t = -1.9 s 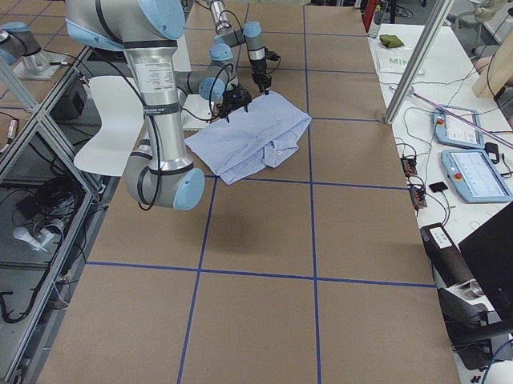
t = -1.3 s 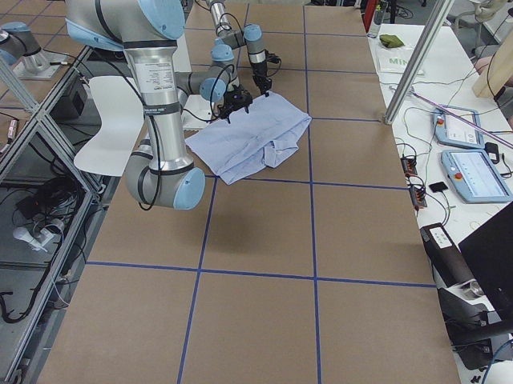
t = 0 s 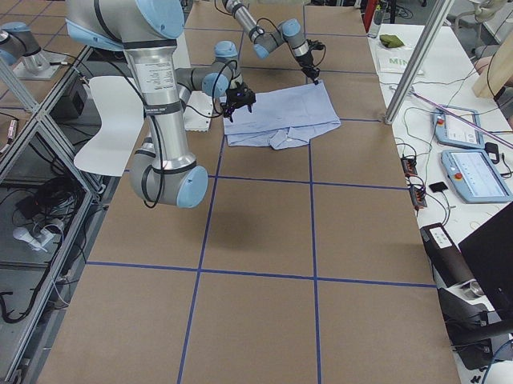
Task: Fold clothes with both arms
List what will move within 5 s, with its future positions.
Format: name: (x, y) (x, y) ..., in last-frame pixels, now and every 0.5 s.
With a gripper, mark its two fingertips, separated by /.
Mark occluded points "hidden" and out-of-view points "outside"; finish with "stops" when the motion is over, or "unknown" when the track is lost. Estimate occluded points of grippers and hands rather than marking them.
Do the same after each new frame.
light blue shirt: (282, 114) (289, 113) (294, 112) stops
robot's left gripper: (317, 84)/(317, 84) (338, 83)/(338, 83) (328, 65)/(332, 65) (321, 56)/(325, 56) stops
robot's right gripper: (250, 113)/(233, 122) (257, 108)/(241, 117) (258, 105)/(246, 117) (246, 110)/(243, 121) (241, 114)/(243, 122) (241, 117)/(244, 125) (244, 120)/(248, 127) (251, 128)/(255, 135) (251, 130)/(255, 138) (267, 119)/(270, 128) (281, 113)/(283, 121)

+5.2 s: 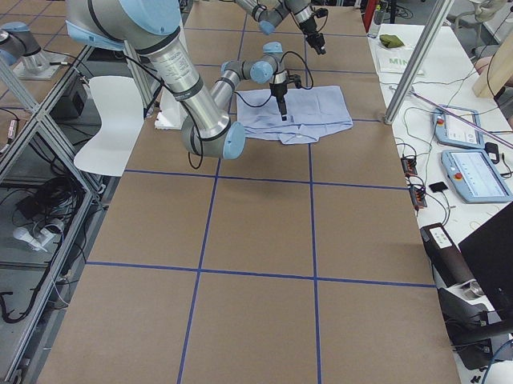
robot's right gripper: (282, 112)/(285, 121) (280, 116)/(283, 124) (281, 122)/(284, 130) (286, 131)/(290, 140) (282, 126)/(284, 137) (270, 113)/(261, 124) (257, 114)/(243, 123) (250, 122)/(236, 131) (248, 125)/(234, 133) stops

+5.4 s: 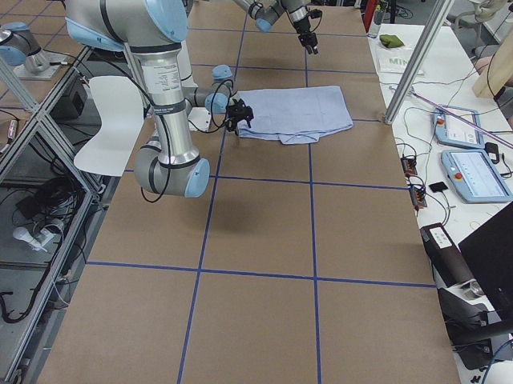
light blue shirt: (294, 114) (294, 114) (294, 114) (294, 114) (293, 114) (293, 114) (293, 114) (289, 113) (278, 113) (269, 112) (275, 113)
robot's left gripper: (311, 54)/(316, 54) (310, 52)/(315, 52) (308, 51)/(313, 50) (282, 60)/(289, 59) (251, 76)/(260, 75) (236, 88)/(244, 90) (235, 92)/(242, 93) (241, 92)/(241, 92) (237, 82)/(238, 82) (228, 70)/(228, 70) (251, 64)/(251, 64)
robot's right gripper: (250, 128)/(237, 135) (247, 130)/(241, 134) (245, 127)/(245, 127) (243, 123)/(242, 123) (241, 122)/(241, 122) (241, 122)/(241, 122) (241, 122)/(241, 122) (241, 121)/(241, 121) (232, 112)/(232, 112) (220, 102)/(220, 103) (248, 100)/(248, 100)

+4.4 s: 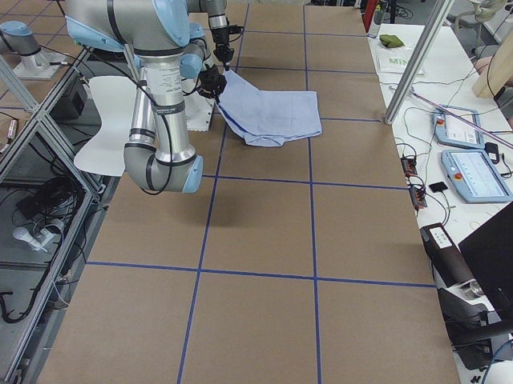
light blue shirt: (269, 112) (274, 113) (280, 114) (286, 115) (289, 115) (293, 116) (295, 116) stops
robot's left gripper: (228, 71)/(228, 71) (247, 64)/(247, 64) (275, 65)/(275, 65) (294, 71)/(295, 71) (307, 82)/(307, 82) (313, 86)/(314, 86) (317, 87)/(317, 87) (323, 77)/(329, 78) (326, 52)/(330, 55) (326, 13)/(322, 19) outside
robot's right gripper: (219, 103)/(219, 103) (244, 100)/(243, 100) (276, 102)/(276, 102) (296, 106)/(295, 107) (310, 117)/(309, 117) (317, 122)/(317, 123) (329, 122)/(322, 126) (342, 117)/(327, 127) (346, 131)/(334, 144) (347, 174)/(346, 194) (334, 211)/(338, 235)

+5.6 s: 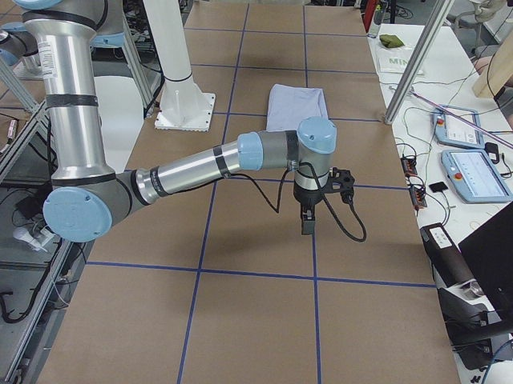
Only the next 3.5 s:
robot's right gripper: (305, 207)/(306, 233) (299, 222)/(301, 249) (297, 225)/(299, 252) (291, 234)/(291, 261) (289, 238)/(290, 265) stops

